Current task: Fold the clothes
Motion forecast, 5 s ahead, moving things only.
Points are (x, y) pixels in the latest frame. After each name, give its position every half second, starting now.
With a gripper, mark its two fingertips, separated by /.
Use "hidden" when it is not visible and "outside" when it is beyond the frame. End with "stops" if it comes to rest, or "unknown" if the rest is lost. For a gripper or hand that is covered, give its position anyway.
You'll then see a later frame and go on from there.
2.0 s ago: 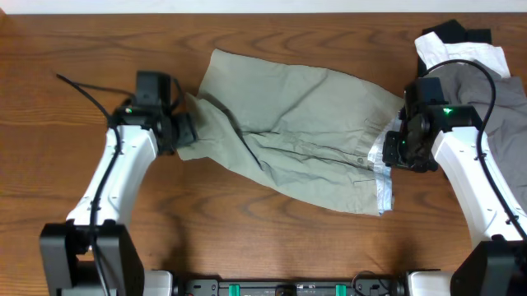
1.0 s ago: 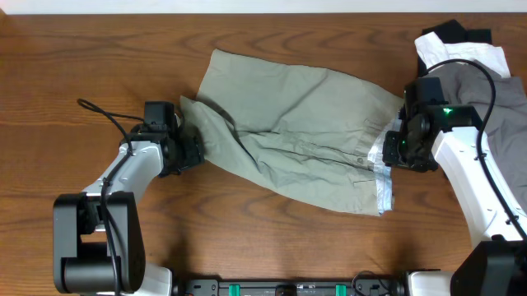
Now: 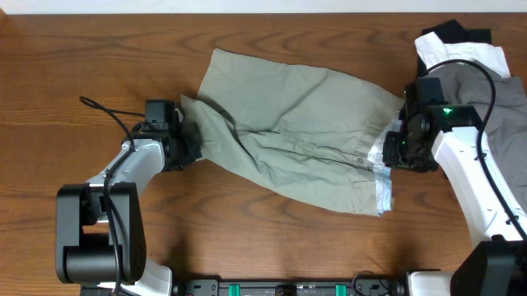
khaki green shorts: (300, 130) (300, 130) (300, 130) (300, 131) (297, 129) (278, 111) (280, 111) (280, 95) (278, 73) (275, 52) (297, 96)
robot's left gripper: (191, 153)/(192, 153) (192, 157)/(192, 157) (192, 158)/(193, 158) (192, 158)/(193, 157) (193, 163)/(194, 162) (169, 134)/(169, 134) (138, 120)/(139, 120) (146, 139)/(147, 138) (151, 118)/(151, 118) (114, 16)/(115, 16) (180, 109)/(180, 109)
robot's right gripper: (389, 161)/(403, 164) (387, 173)/(401, 176) (367, 199)/(382, 202) (358, 202)/(373, 205) (362, 203)/(362, 203) (384, 123)/(384, 123) (392, 131)/(392, 131) (393, 171)/(393, 171) (385, 160)/(385, 160) (407, 30)/(407, 30) (396, 151)/(397, 151)

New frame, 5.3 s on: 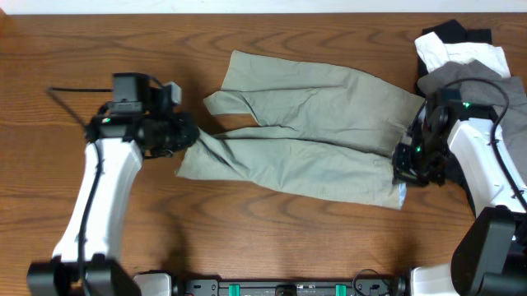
khaki green shorts: (313, 132) (313, 135) (313, 134) (312, 132) (311, 131) (310, 128) (309, 126) (307, 123) stops
robot's left gripper: (198, 133)/(199, 133) (201, 146)/(202, 145) (197, 146)/(198, 146) (197, 146)/(198, 146) (197, 146)/(198, 146) (185, 153)/(194, 152) (178, 155)/(197, 151) (176, 131)/(199, 127) (172, 99)/(200, 95) (194, 115)/(211, 112) (211, 114)/(217, 114)
robot's right gripper: (394, 183)/(398, 185) (395, 202)/(412, 208) (377, 207)/(395, 218) (378, 177)/(391, 186) (413, 140)/(432, 150) (402, 123)/(406, 124) (388, 120)/(392, 121) (379, 83)/(387, 84) (364, 80)/(392, 85) (374, 82)/(410, 87) (377, 89)/(404, 93)

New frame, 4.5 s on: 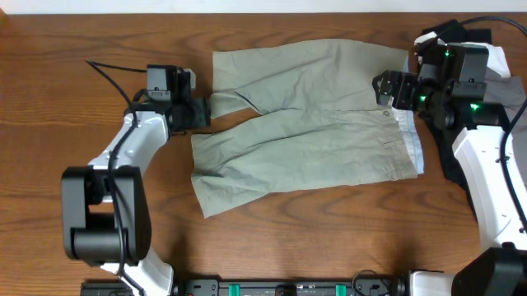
khaki green shorts: (306, 122) (306, 122) (293, 123) (282, 123) stops
robot's left gripper: (194, 115)/(211, 112) (211, 114)/(217, 114) (194, 101)/(194, 101) (156, 89)/(173, 92) (188, 82)/(201, 83) (194, 120)/(206, 120) (192, 121)/(207, 120) (175, 142)/(199, 139) (176, 165)/(200, 161) stops
robot's right gripper: (374, 82)/(410, 87) (377, 89)/(404, 93) (377, 90)/(403, 94) (378, 91)/(403, 96) (378, 93)/(403, 98) (377, 97)/(403, 101) (380, 120)/(409, 127) (382, 141)/(414, 148) (375, 150)/(401, 150) (373, 157)/(390, 157) (378, 152)/(399, 152)

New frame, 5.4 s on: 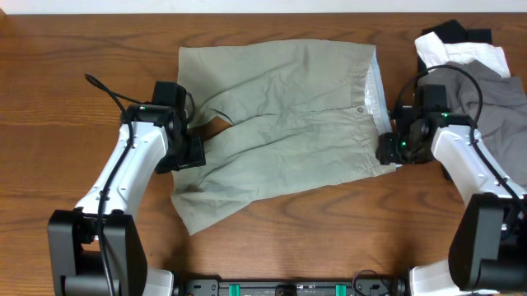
khaki green shorts: (280, 124) (279, 124) (281, 125) (296, 130) (300, 130) (299, 129) (298, 127) stops
robot's left gripper: (176, 165)/(200, 161) (176, 165)/(200, 161) (174, 176)/(199, 171) (174, 180)/(198, 175) (186, 177)/(212, 171) (204, 171)/(205, 171) (188, 136)/(189, 135) (175, 151)/(193, 145) (183, 176)/(205, 168) (187, 181)/(208, 174) (190, 219)/(211, 209)
robot's right gripper: (377, 155)/(397, 155) (376, 168)/(388, 168) (386, 167)/(386, 167) (409, 169)/(409, 169) stops

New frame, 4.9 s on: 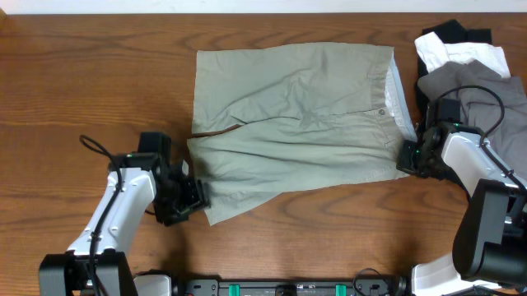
khaki green shorts: (296, 123) (296, 123) (296, 123) (296, 123) (296, 123) (291, 118) stops
robot's left gripper: (190, 216)/(210, 206) (199, 219)/(220, 209) (204, 218)/(222, 209) (211, 218)/(221, 212) (208, 202)/(209, 201) (190, 186)/(191, 186) (189, 186)/(189, 186) (188, 186)/(189, 186) (188, 184)/(189, 184) (189, 179)/(189, 178) (189, 179)/(189, 178)
robot's right gripper: (409, 169)/(409, 169) (409, 169)/(409, 169) (409, 169)/(409, 169) (409, 169)/(409, 169) (407, 171)/(410, 172) (406, 167)/(423, 173) (388, 169)/(408, 176) (381, 177)/(382, 177) (405, 139)/(413, 143) (406, 178)/(418, 184) (382, 187)/(406, 197)

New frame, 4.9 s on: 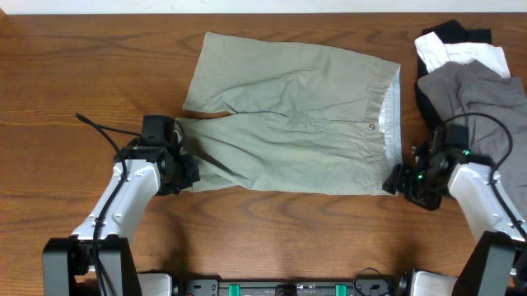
khaki green shorts: (291, 118) (290, 118) (290, 118) (294, 117) (294, 117) (292, 115) (292, 111) (297, 110) (301, 109) stops
robot's left gripper: (189, 178)/(189, 178) (188, 179)/(189, 178) (188, 182)/(189, 182) (173, 165)/(174, 164) (152, 161)/(153, 161) (164, 111)/(165, 111) (185, 85)/(186, 85) (199, 82)/(200, 82) (199, 75)/(200, 75) (199, 92)/(212, 90) (177, 106)/(196, 102)
robot's right gripper: (384, 187)/(407, 198) (379, 186)/(398, 195) (382, 192)/(382, 192) (403, 158)/(403, 158) (405, 176)/(405, 176) (406, 150)/(406, 150) (403, 135)/(403, 135) (404, 122)/(404, 122) (400, 118)/(403, 120) (404, 92)/(411, 98) (380, 121)/(390, 123)

